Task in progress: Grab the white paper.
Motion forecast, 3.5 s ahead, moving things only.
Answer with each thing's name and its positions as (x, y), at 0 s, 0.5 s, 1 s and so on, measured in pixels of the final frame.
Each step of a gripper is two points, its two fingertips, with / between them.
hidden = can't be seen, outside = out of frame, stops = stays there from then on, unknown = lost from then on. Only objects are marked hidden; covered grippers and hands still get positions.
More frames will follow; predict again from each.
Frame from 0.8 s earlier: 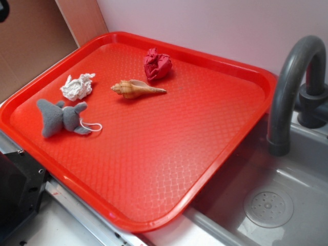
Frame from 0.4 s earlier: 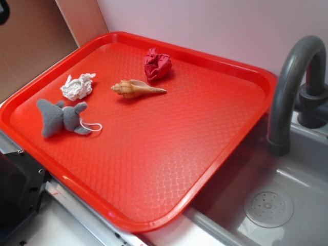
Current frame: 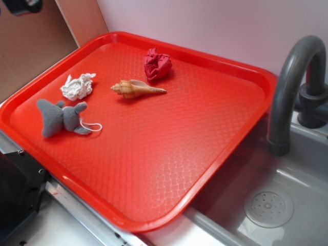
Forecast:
crumpled white paper: (77, 87) (77, 87) (77, 87) (77, 87) (77, 88) (71, 67) (65, 47) (67, 9)
robot's right gripper: (0, 17)/(36, 12) (35, 34)/(75, 26) (55, 50)/(91, 47) (67, 69)/(99, 69) (68, 84)/(99, 86) (76, 87)/(94, 87) (71, 42)/(83, 41) (82, 1)/outside

